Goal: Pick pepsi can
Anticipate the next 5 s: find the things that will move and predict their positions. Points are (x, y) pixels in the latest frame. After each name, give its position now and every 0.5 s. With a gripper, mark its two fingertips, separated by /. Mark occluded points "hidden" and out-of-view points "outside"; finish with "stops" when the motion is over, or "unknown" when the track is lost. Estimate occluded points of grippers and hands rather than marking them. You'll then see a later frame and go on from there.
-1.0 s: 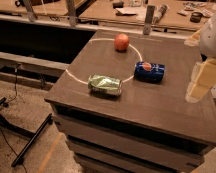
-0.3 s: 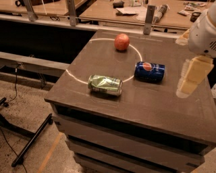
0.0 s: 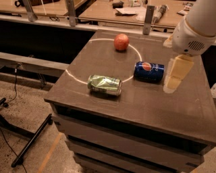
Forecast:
blue Pepsi can: (150, 72) (150, 72) (150, 72) (152, 72) (154, 73) (160, 72) (169, 72) (169, 72) (177, 74) (194, 79) (210, 84)
robot gripper with yellow fingers: (168, 91)/(165, 44) (155, 86)/(153, 46) (143, 83)/(143, 48) (138, 85)/(139, 55) (133, 86)/(134, 61) (134, 79)/(134, 73) (136, 79)/(135, 74) (148, 76)/(148, 71) (163, 70)/(162, 62) (183, 71)/(181, 40) (205, 77)/(195, 27)

